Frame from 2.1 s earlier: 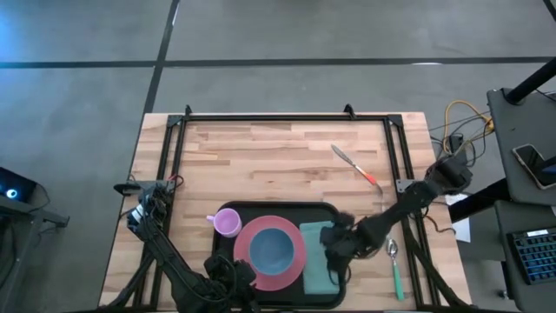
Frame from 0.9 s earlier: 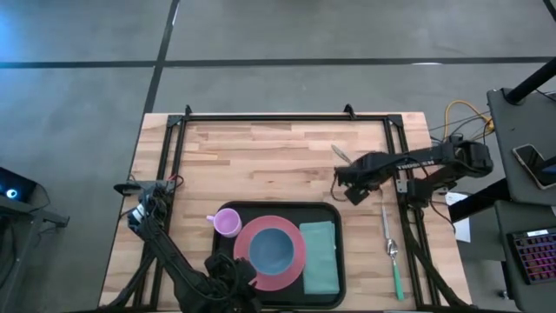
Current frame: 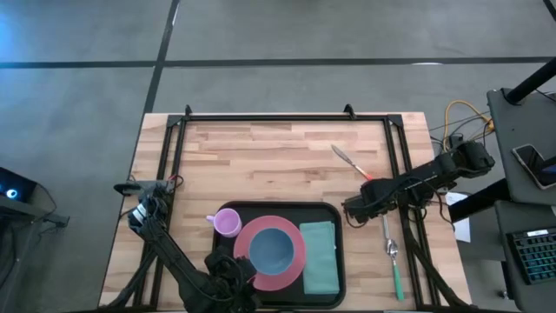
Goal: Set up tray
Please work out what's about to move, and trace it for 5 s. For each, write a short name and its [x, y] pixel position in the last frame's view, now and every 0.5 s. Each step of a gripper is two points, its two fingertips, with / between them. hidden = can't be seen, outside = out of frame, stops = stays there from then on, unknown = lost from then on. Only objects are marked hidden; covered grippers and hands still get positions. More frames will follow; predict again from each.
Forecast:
fork with teal handle: [384, 213] [384, 213] [379, 212] [374, 211] [374, 210] [374, 211] [337, 217] [317, 214] [324, 216] [318, 218] [315, 216]
robot's left gripper: [245, 265]/[253, 276] [243, 260]/[250, 271] [237, 254]/[245, 266] [237, 252]/[245, 263] [241, 255]/[248, 267] [244, 258]/[251, 270] [245, 259]/[253, 271] [277, 235]/[285, 247] [298, 231]/[298, 238] [310, 226]/[307, 231] [315, 228]/[312, 234]
robot's right gripper: [378, 211]/[385, 209] [384, 223]/[392, 221] [378, 225]/[385, 224] [370, 212]/[376, 208] [372, 208]/[376, 204] [371, 208]/[372, 208] [335, 215]/[335, 215] [313, 208]/[313, 208] [319, 213]/[319, 213] [312, 216]/[312, 215] [311, 214]/[311, 214]

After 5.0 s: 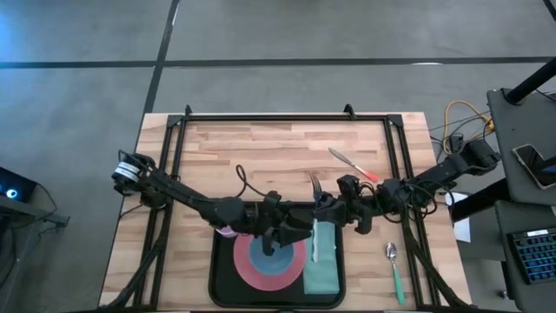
robot's left gripper: [315, 228]/[312, 234] [316, 226]/[313, 232] [315, 230]/[315, 231] [316, 231]/[316, 231] [313, 228]/[313, 229] [309, 221]/[309, 221] [323, 230]/[324, 230] [317, 225]/[318, 225] [314, 223]/[314, 223] stops
robot's right gripper: [311, 214]/[311, 214] [308, 213]/[308, 213] [307, 213]/[306, 213] [305, 219]/[302, 218] [316, 218]/[317, 216] [318, 215]/[321, 215] [316, 220]/[319, 219] [320, 218]/[324, 218] [316, 219]/[320, 219] [309, 214]/[313, 214] [308, 214]/[312, 214]

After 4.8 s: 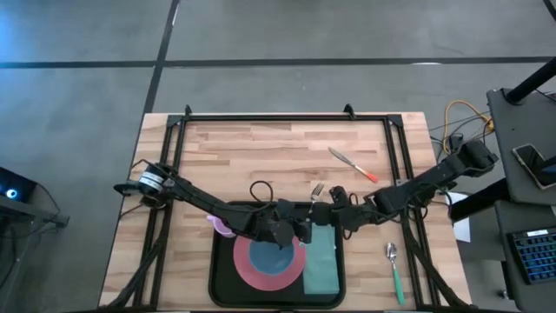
fork with teal handle: [310, 214] [310, 214] [308, 214] [308, 214] [308, 214] [308, 215] [310, 216] [321, 245] [318, 256] [315, 254] [315, 252]
robot's left gripper: [310, 222]/[311, 222] [310, 222]/[311, 222] [308, 222]/[309, 222] [308, 222]/[308, 222] [308, 222]/[309, 222] [308, 222]/[309, 222] [306, 225]/[308, 225] [296, 226]/[299, 227] [293, 221]/[295, 222] stops
robot's right gripper: [307, 214]/[311, 215] [308, 214]/[312, 214] [306, 213]/[309, 213] [307, 212]/[308, 212] [306, 209]/[309, 210] [306, 210]/[307, 210] [309, 212]/[310, 212] [319, 243]/[319, 243] [312, 255]/[313, 255] [311, 246]/[311, 246] [310, 247]/[312, 247]

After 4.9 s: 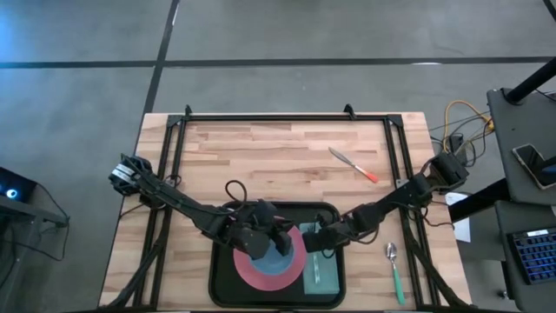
knife with orange handle: [354, 165] [354, 165] [354, 165] [354, 165] [354, 165] [354, 165] [354, 165] [353, 166] [353, 167] [352, 170] [346, 195]
robot's right gripper: [310, 247]/[312, 246] [309, 248]/[313, 247] [316, 251]/[320, 250] [330, 225]/[332, 223] [353, 196]/[356, 194] [352, 180]/[357, 174] [352, 171]/[359, 160] [353, 169]/[357, 162] [353, 170]/[355, 168] [352, 170]/[352, 170] [352, 180]/[352, 180]

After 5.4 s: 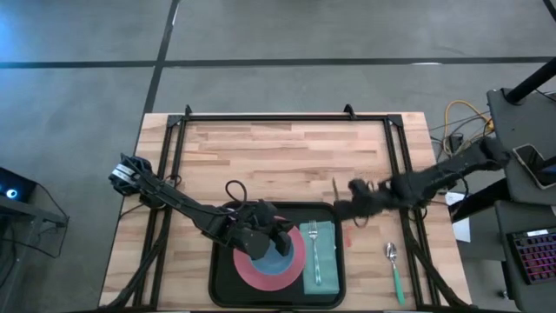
knife with orange handle: [341, 213] [328, 239] [322, 248] [319, 248] stops
robot's left gripper: [291, 221]/[294, 223] [288, 226]/[289, 228] [281, 221]/[283, 223] [279, 220]/[281, 223] [278, 220]/[280, 223] [278, 219]/[279, 222] [276, 217]/[278, 220] [279, 209]/[280, 212] [279, 209]/[281, 212] [280, 204]/[281, 207] [279, 204]/[281, 207]
robot's right gripper: [341, 212]/[341, 212] [321, 244]/[321, 244] [324, 249]/[325, 249] [317, 250]/[317, 250] [316, 251]/[319, 251] [316, 254]/[323, 252] [364, 281]/[372, 279] [394, 271]/[403, 269] [394, 269]/[403, 267] [395, 276]/[403, 274] [395, 271]/[404, 270]

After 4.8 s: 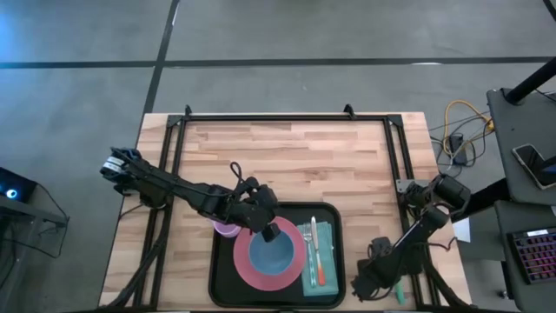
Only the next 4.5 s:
spoon with green handle: [395, 272] hidden hidden hidden hidden hidden [359, 259] hidden hidden hidden
robot's right gripper: [390, 269]/[399, 268] [393, 275]/[400, 272] [397, 280]/[399, 272] [410, 278]/[410, 271] [406, 286]/[404, 280] [377, 274]/[376, 269] [373, 257]/[379, 255] [361, 261]/[369, 261] [354, 262]/[362, 262] [349, 254]/[357, 255]

